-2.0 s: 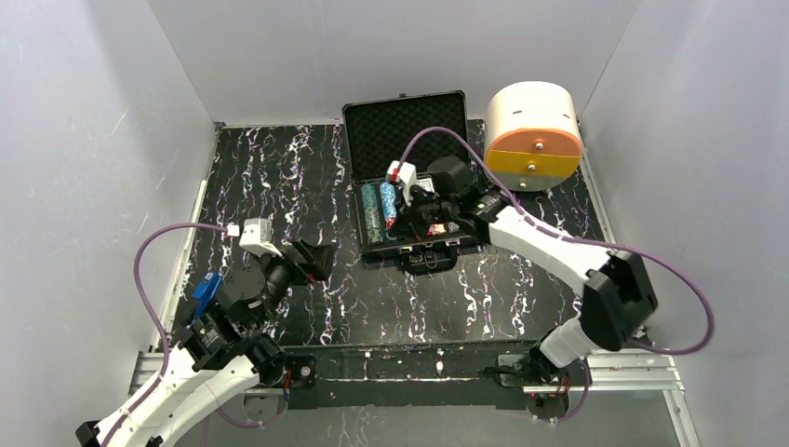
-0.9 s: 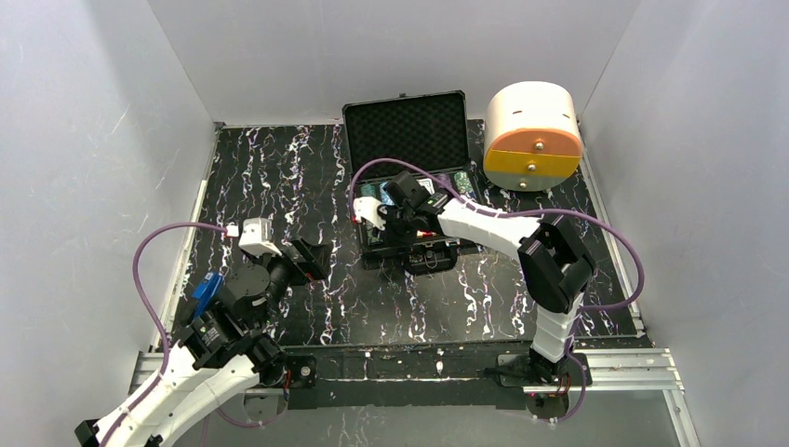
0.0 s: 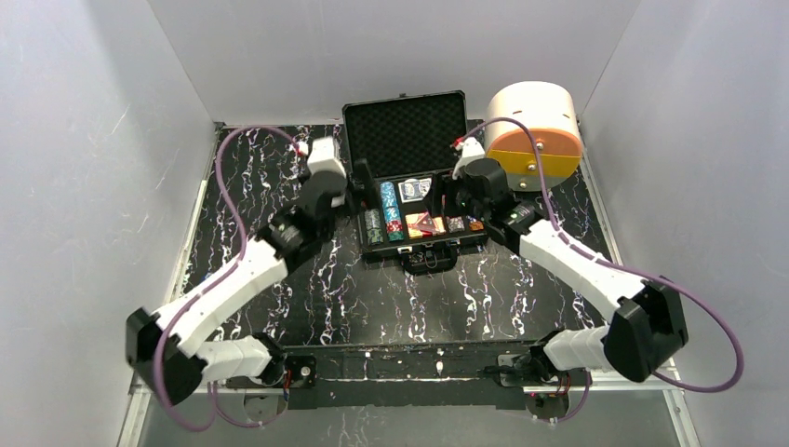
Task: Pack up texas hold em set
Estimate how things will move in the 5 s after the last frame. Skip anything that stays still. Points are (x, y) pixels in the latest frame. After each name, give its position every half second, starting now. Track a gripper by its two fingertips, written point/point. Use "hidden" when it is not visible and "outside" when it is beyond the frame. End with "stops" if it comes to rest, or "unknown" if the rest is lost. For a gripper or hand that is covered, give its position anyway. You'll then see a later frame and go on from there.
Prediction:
black poker set case: (413, 183) (413, 183) (413, 183) (414, 182) (416, 185) (416, 195) (416, 203) (417, 220) stops
robot's left gripper: (343, 193)/(378, 185) (339, 124)/(362, 117) (347, 131)/(357, 130) (349, 129)/(349, 129) (350, 136)/(350, 136) (346, 164)/(348, 164) (336, 175)/(363, 176) (342, 209)/(369, 210) (359, 178)/(389, 177) (382, 165)/(404, 172) (383, 194)/(399, 199)
robot's right gripper: (422, 198)/(445, 194) (431, 216)/(453, 218) (432, 227)/(451, 229) (437, 234)/(456, 238) (445, 238)/(465, 248) (475, 225)/(493, 238) (477, 223)/(496, 236) (477, 228)/(495, 241) (463, 240)/(486, 258) (456, 227)/(474, 248) (454, 224)/(466, 239)

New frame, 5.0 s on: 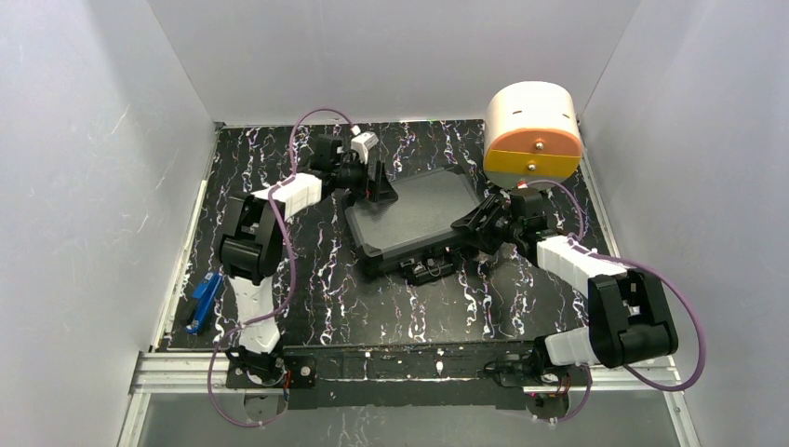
black poker set case: (415, 222) (404, 228) (396, 237) stops
robot's left gripper: (384, 193)/(400, 199) (359, 216)/(379, 214) (347, 249)/(367, 245) (347, 250)/(370, 247) (350, 246)/(370, 243) stops
robot's right gripper: (454, 224)/(466, 239) (443, 214)/(455, 225) (432, 204)/(448, 213) (466, 227)/(479, 236) (455, 250)/(468, 262) (452, 250)/(457, 255) (447, 241)/(450, 244) (437, 231)/(442, 239) (438, 232)/(448, 245) (445, 243)/(462, 264) (440, 234)/(453, 254)

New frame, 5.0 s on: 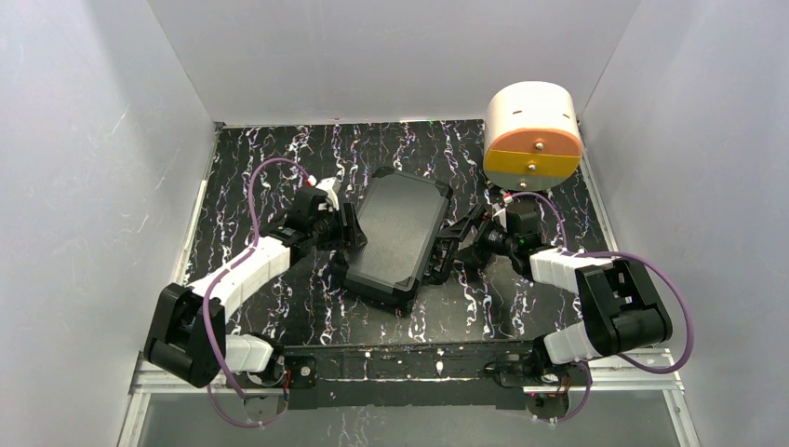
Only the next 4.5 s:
robot's left gripper: (351, 244)/(369, 241) (351, 244)/(369, 241) (351, 243)/(368, 241) (352, 241)/(379, 237) (359, 230)/(384, 225) (360, 227)/(383, 224) (361, 227)/(383, 223) (361, 227)/(382, 223) (356, 225)/(379, 221) (283, 189)/(322, 183)
robot's right gripper: (440, 233)/(453, 253) (430, 227)/(442, 243) (431, 231)/(439, 241) (445, 225)/(451, 229) (446, 250)/(451, 254) (442, 253)/(444, 254) (441, 254)/(441, 254) (438, 255)/(438, 255) (461, 228)/(469, 233) (518, 190)/(551, 204)

